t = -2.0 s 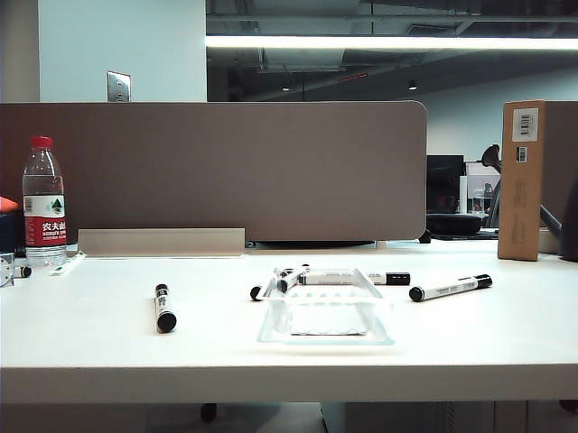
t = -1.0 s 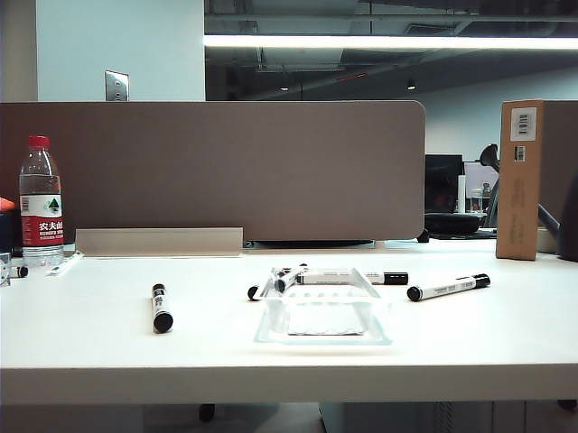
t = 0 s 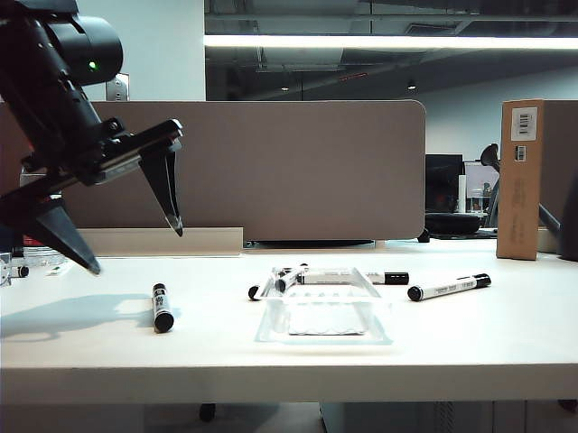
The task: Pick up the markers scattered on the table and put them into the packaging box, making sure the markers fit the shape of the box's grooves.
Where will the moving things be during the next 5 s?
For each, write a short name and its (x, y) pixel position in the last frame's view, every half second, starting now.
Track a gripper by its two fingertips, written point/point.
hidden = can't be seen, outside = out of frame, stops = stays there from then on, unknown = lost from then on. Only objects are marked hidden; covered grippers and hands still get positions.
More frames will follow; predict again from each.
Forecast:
white marker with black ends: (163, 308) (163, 308) (163, 308) (163, 308) (164, 308) (166, 307) (172, 295) (223, 251) (295, 230) (304, 246) (315, 259)
robot's left gripper: (98, 273)/(179, 237) (104, 304)/(188, 283) (109, 320)/(195, 302) (126, 302)/(189, 290) (142, 320)/(188, 312) (155, 320)/(175, 317) (161, 319)/(170, 317) (220, 246)/(228, 243) (306, 231)/(314, 226) (302, 252)/(311, 248) (299, 272)/(313, 266)

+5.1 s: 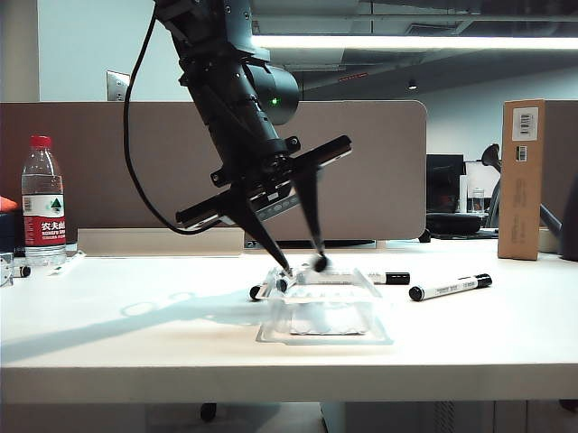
white marker with black ends: (318, 262) (336, 303) stops
white marker with black ends: (451, 288) (451, 288) (451, 288) (451, 288) (451, 288) (448, 287) (443, 285) (442, 284) (440, 284) (445, 280) (428, 241)
clear plastic packaging box: (325, 308) (337, 307) stops
robot's left gripper: (292, 276)/(326, 259) (275, 260)/(311, 239) (191, 228)/(226, 219) (144, 168)/(174, 169) (128, 88)/(156, 88) outside outside outside outside outside outside
robot's right gripper: outside outside outside (439, 168)/(463, 182) (423, 236)/(451, 243) (427, 276)/(456, 282) (429, 282)/(457, 287) (429, 285)/(457, 290) (430, 287)/(457, 292) (441, 289)/(450, 291) (416, 234)/(425, 236)

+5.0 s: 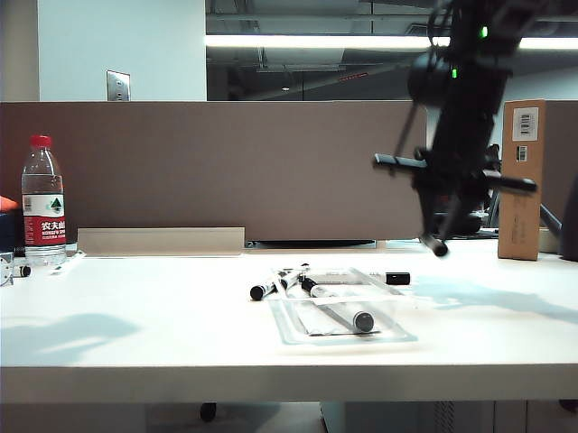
white marker with black ends: (433, 244) (372, 223) (348, 250) (354, 280) (356, 304) stops
white marker with black cap and white tail: (355, 279) (355, 279) (355, 279) (355, 279) (355, 279) (355, 279) (355, 279) (362, 278) (368, 242) (359, 200) (359, 222)
robot's right gripper: (424, 244)/(433, 246) (349, 241)/(358, 243) (344, 264)/(353, 266) (341, 273)/(365, 277) (323, 204)/(343, 208) (324, 248)/(352, 248) (346, 268)/(371, 260) (357, 283)/(367, 280) (358, 240)/(364, 239) (359, 180)/(366, 183) (343, 197)/(352, 202)

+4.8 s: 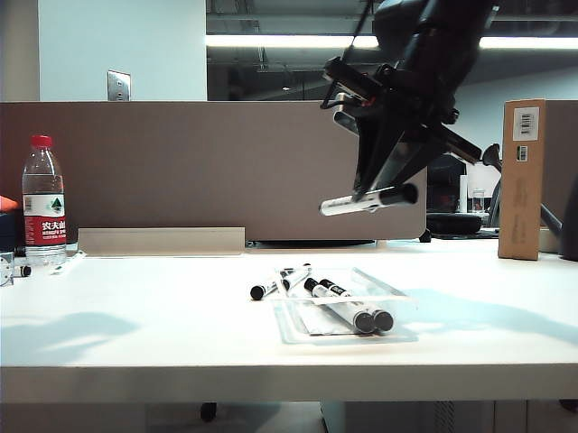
white marker with black cap and white tail: (368, 200) (337, 270) (338, 270) (309, 302) (299, 306) stops
white marker with black ends: (272, 284) (272, 284) (272, 284) (272, 284) (272, 284) (272, 284) (272, 284) (268, 284) (253, 282) (253, 282) (237, 286)
white marker with black ends: (295, 278) (295, 278) (295, 278) (295, 278) (295, 278) (295, 278) (295, 278) (308, 278) (363, 278) (417, 280) (463, 281)
robot's left gripper: outside outside outside outside outside (242, 189)/(266, 181) (246, 246)/(285, 236) (239, 282)/(281, 276) (249, 284)/(269, 282) (258, 293)/(265, 293) (254, 289)/(260, 288)
robot's right gripper: (356, 200)/(364, 204) (327, 267)/(336, 272) (335, 273)/(344, 277) (310, 264)/(361, 289) (298, 206)/(340, 231) (375, 172)/(418, 187) (382, 165)/(424, 179) (379, 160)/(419, 174) (377, 158)/(418, 173) (405, 163)/(447, 173) (439, 220)/(483, 225)

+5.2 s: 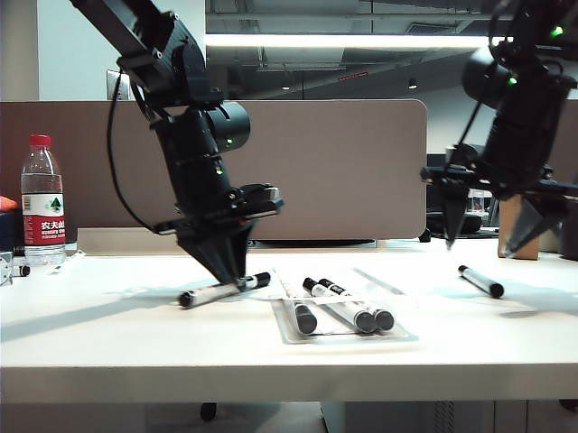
white marker with black ends: (225, 290) (236, 229) (254, 206) (286, 184) (304, 198) (320, 249) (318, 235) (348, 238) (336, 261) (332, 282) (333, 283)
white marker with black ends: (480, 281) (493, 282) (493, 282) (497, 282) (490, 270) (468, 236) (463, 233) (456, 231) (454, 228) (438, 223) (392, 225)
robot's left gripper: (234, 290)/(240, 289) (245, 224)/(252, 221) (263, 210)/(270, 205) (304, 184)/(310, 178) (306, 204)/(312, 196) (356, 262)/(364, 254) (323, 238)/(331, 232) (345, 227)/(352, 221) (325, 255)/(334, 249) (314, 263)/(342, 244) (211, 120)/(228, 102)
robot's right gripper: (447, 249)/(507, 256) (463, 272)/(519, 280) (476, 284)/(517, 288) (489, 286)/(499, 287) (481, 288)/(489, 289) (456, 234)/(464, 238) (451, 235)/(458, 238) (445, 232)/(453, 235) (442, 228)/(449, 231) (431, 219)/(438, 223) (364, 226)/(371, 232)

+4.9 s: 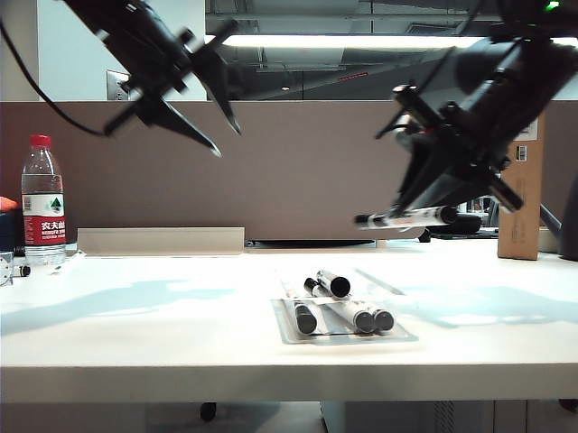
white marker with black ends: (337, 305) (337, 305) (332, 306) (317, 309) (317, 309) (322, 311) stops
white marker with black ends: (356, 304) (356, 304) (350, 305) (334, 308) stops
white marker with black cap and white tail: (295, 307) (295, 307) (290, 307) (273, 308) (273, 308) (286, 311) (291, 314) stops
white marker with black ends: (333, 283) (333, 283) (325, 283) (301, 283) (301, 283) (310, 285) (314, 291) (306, 311) stops
white marker with black ends: (406, 218) (355, 250) (350, 280) (344, 285) (344, 285) (350, 293) (349, 304) stops
clear plastic packaging box: (338, 307) (338, 307) (330, 307) (309, 309) (309, 309) (323, 309) (331, 309) stops
robot's left gripper: (216, 147)/(237, 129) (240, 68)/(253, 42) (201, 57)/(211, 31) (205, 46)/(213, 18) (205, 46)/(213, 18) (204, 47)/(212, 18) (204, 47)/(213, 18) (201, 42)/(208, 19) (92, 28)/(94, 24) outside outside
robot's right gripper: (390, 219)/(396, 225) (340, 260)/(349, 265) (336, 265)/(369, 279) (308, 265)/(340, 276) (286, 260)/(314, 271) (298, 281)/(324, 289) (294, 276)/(320, 285) (317, 204)/(337, 211) (379, 100)/(383, 102) (335, 62)/(340, 64) (378, 2)/(383, 6)

